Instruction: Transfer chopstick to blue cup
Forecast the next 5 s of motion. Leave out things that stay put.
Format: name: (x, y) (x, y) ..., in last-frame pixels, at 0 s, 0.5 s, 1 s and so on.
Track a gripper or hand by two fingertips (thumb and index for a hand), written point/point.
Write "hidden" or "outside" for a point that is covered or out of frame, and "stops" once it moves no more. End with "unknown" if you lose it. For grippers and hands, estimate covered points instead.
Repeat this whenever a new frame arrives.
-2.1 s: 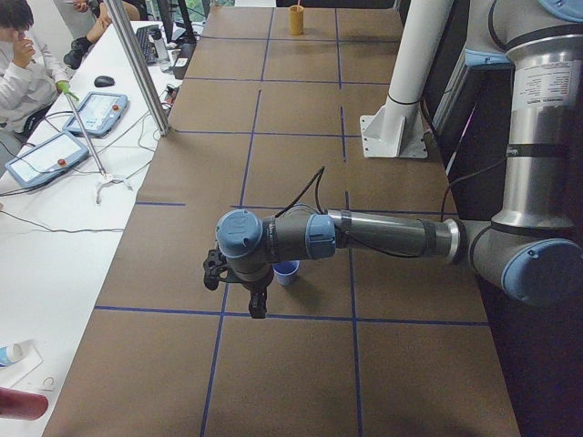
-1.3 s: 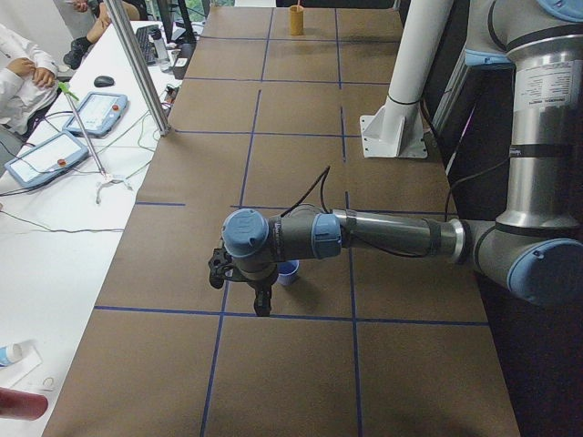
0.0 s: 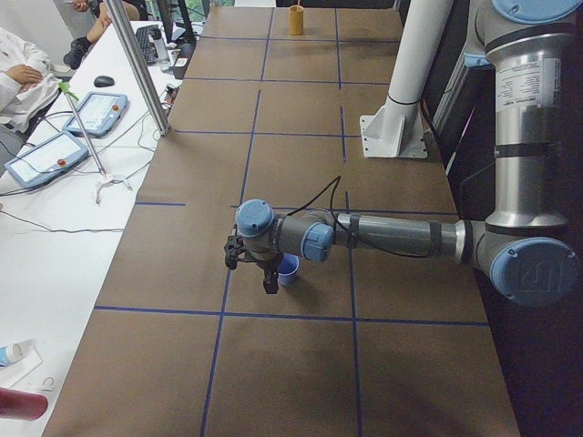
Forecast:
blue cup: (286, 270) (286, 270) (287, 268) (283, 197) (280, 147) (280, 137) (280, 127) stops
human hand on the left: (36, 71)/(42, 77) (47, 75)/(53, 82) (58, 79)/(63, 86) (58, 79)/(63, 86) (58, 79)/(62, 85) (55, 78)/(61, 85) stops
human hand on the right: (25, 83)/(19, 90) (39, 87)/(33, 94) (52, 92)/(46, 98) (52, 92)/(46, 98) (51, 92)/(45, 98) (48, 91)/(42, 97) (45, 90)/(39, 96) stops
robot's left gripper: (276, 288)/(278, 260) (285, 286)/(287, 260) (286, 278)/(287, 270) (271, 208)/(271, 207) (286, 136)/(286, 135) (285, 123)/(285, 122) (285, 123)/(285, 123) (285, 126)/(284, 125) (283, 122)/(281, 107) (280, 121)/(276, 101) (279, 126)/(274, 105)

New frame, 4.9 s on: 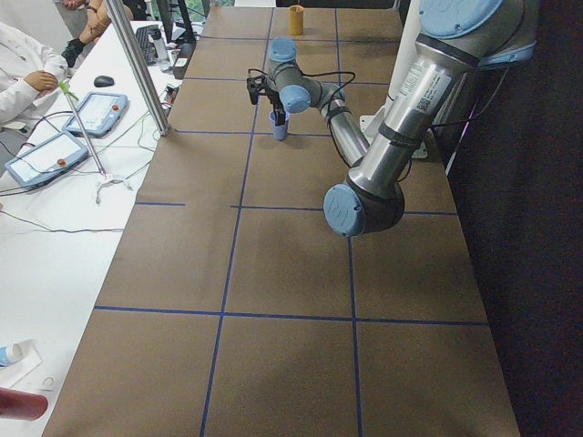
pink chopstick: (297, 11) (297, 11) (297, 11) (296, 11) (294, 12) (291, 12) (288, 12) (285, 13) (283, 15) (281, 17) (277, 25)
robot's left gripper: (278, 125)/(274, 105) (279, 126)/(274, 105) (280, 125)/(274, 105) (281, 127)/(275, 107) (281, 126)/(276, 106) (281, 127)/(276, 106) (282, 128)/(276, 108) (282, 129)/(276, 109) (282, 131)/(277, 110) (277, 136)/(270, 116) (272, 141)/(266, 120)
robot's right gripper: (300, 4)/outside (298, 4)/outside (297, 6)/outside (299, 8)/(306, 3) (301, 10)/(305, 7) (303, 9)/(303, 9) (300, 0)/outside outside outside outside (285, 10)/(286, 10)

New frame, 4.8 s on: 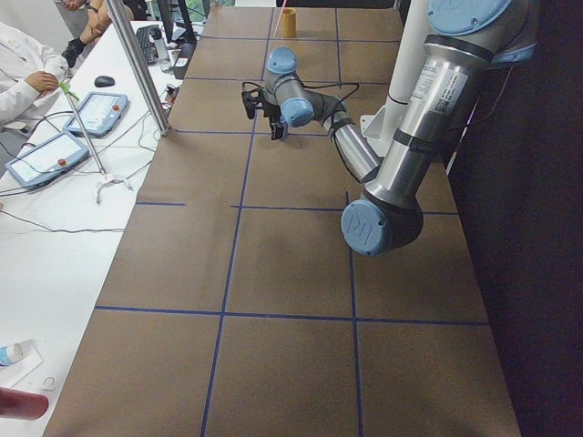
pink chopstick: (280, 18) (274, 35) (268, 51) hidden hidden hidden hidden hidden hidden (290, 113) (290, 113)
robot's left gripper: (274, 139)/(267, 118) (272, 142)/(265, 121) (272, 143)/(265, 122) (272, 144)/(265, 123) (271, 144)/(265, 123) (272, 143)/(265, 122) (272, 144)/(265, 123) (272, 153)/(267, 132) (268, 194)/(268, 170) (262, 249)/(268, 222) (256, 303)/(268, 272)
robot's right gripper: outside (282, 26)/(284, 26) (281, 53)/(282, 53) (280, 72)/(281, 72) (284, 85)/(285, 84) (285, 95)/(286, 94) (282, 97)/(287, 94) (266, 62)/(277, 59) (263, 26)/(272, 26) (276, 16)/(279, 12) (292, 0)/outside

